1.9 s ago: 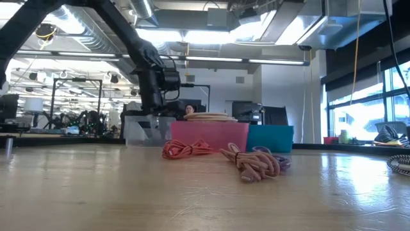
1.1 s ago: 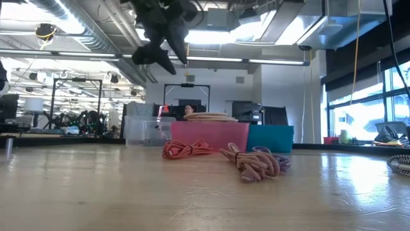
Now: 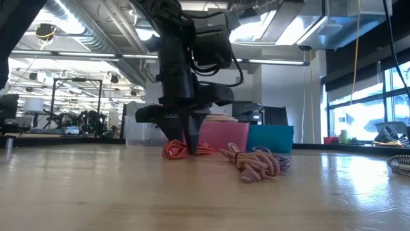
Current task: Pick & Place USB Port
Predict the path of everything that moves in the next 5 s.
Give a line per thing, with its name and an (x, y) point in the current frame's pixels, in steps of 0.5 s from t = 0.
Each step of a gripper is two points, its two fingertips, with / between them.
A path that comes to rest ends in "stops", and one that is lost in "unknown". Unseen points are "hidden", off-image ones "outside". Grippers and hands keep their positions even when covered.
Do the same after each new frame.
red coiled cable: (186, 149) (177, 25) hidden hidden hidden hidden hidden hidden (259, 89) (263, 105) (268, 113)
robot's left gripper: (179, 158)/(189, 157) (187, 32)/(188, 30) outside outside outside outside (228, 13)/outside (164, 42)/(172, 36) (156, 32)/(165, 26) (154, 34)/(162, 28) (153, 34)/(161, 29)
robot's right gripper: outside/(301, 0) outside outside outside outside outside outside (266, 33)/(267, 34) (251, 89)/(252, 89) (253, 113)/(253, 113) (262, 128)/(263, 128)

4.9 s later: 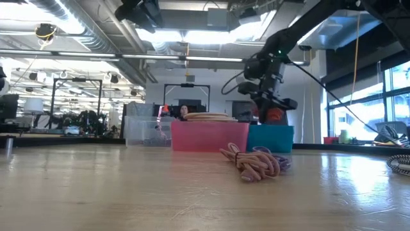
black-and-white braided cable: (404, 165) (404, 165) (404, 165) (404, 165) (404, 165) (404, 165) (404, 165) (404, 165) (404, 165) (399, 137) hidden
robot's right gripper: (260, 123)/(260, 123) (262, 145)/(263, 145) (259, 146)/(265, 149) (259, 141)/(267, 144) (269, 109)/(277, 110) (319, 35)/(328, 42) (381, 50)/(400, 58) outside outside outside outside

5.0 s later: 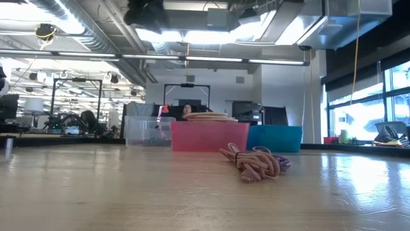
black-and-white braided cable: hidden hidden hidden hidden hidden hidden hidden (186, 22) (181, 67) (167, 92) (162, 116)
robot's left gripper: (161, 36)/(168, 30) outside outside outside outside outside outside (203, 17)/(203, 17) (187, 76)/(188, 75) (169, 96)/(170, 96) (167, 119)/(168, 119)

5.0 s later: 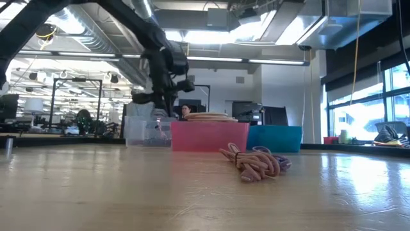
black-and-white braided cable: (162, 116) (157, 131) (154, 138) stops
purple coiled cable: (272, 160) (272, 160) (272, 160) (272, 160) (272, 160) (272, 160) (272, 160) (272, 160) (272, 160) (272, 160) (284, 159)
robot's left gripper: (167, 119)/(168, 119) (164, 135)/(165, 135) (162, 137)/(163, 137) (165, 129)/(173, 126) (168, 62)/(176, 55) outside outside (127, 3)/outside (122, 8)/(126, 2) (132, 7)/(136, 0) (134, 5)/outside
robot's right gripper: outside outside outside outside outside outside (236, 38)/(248, 43) (255, 80)/(265, 81) (252, 75)/(267, 84) (264, 124)/(281, 133) (259, 157)/(277, 164)

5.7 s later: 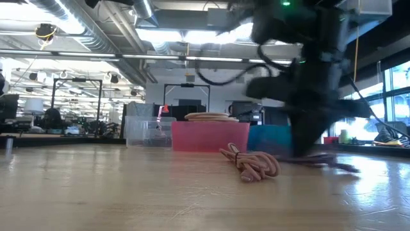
purple coiled cable: (306, 158) (299, 64) (265, 73) hidden hidden hidden hidden hidden hidden hidden hidden
pale pink coiled cable: (252, 164) (252, 164) (252, 164) (252, 164) (252, 164) (252, 164) (252, 164) (252, 164) (252, 164) (252, 164) (269, 133)
robot's left gripper: (134, 5)/outside (136, 6)/outside (143, 7)/outside (142, 7)/outside (140, 10)/(143, 3) (140, 10)/(143, 3) (140, 10)/(143, 3) (140, 10)/(143, 3) (148, 10)/(151, 3) (150, 13)/(153, 6) (150, 13)/(153, 6)
robot's right gripper: (292, 159)/(293, 159) (294, 57)/(295, 57) (264, 72)/(264, 72) (261, 113)/(261, 113) (269, 137)/(269, 137) (260, 139)/(263, 140) (259, 126)/(269, 126) (257, 59)/(270, 69) (234, 83)/(255, 97) (227, 137)/(250, 149) (239, 163)/(246, 165)

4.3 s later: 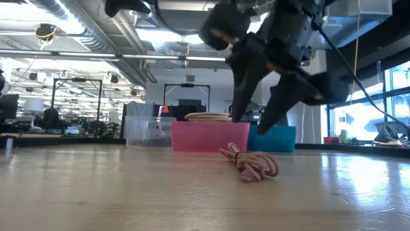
pale pink coiled cable: (252, 164) (252, 164) (296, 87) (280, 80) (264, 73) hidden hidden hidden (263, 111) hidden hidden
robot's right gripper: (236, 118)/(259, 130) (229, 159)/(252, 168) (281, 104)/(282, 104) (277, 34)/(278, 34) (263, 74)/(263, 74) (261, 116)/(262, 116) (260, 128)/(260, 128) (259, 142)/(260, 142) (258, 114)/(260, 115) (265, 136)/(267, 136) (259, 136)/(266, 137)

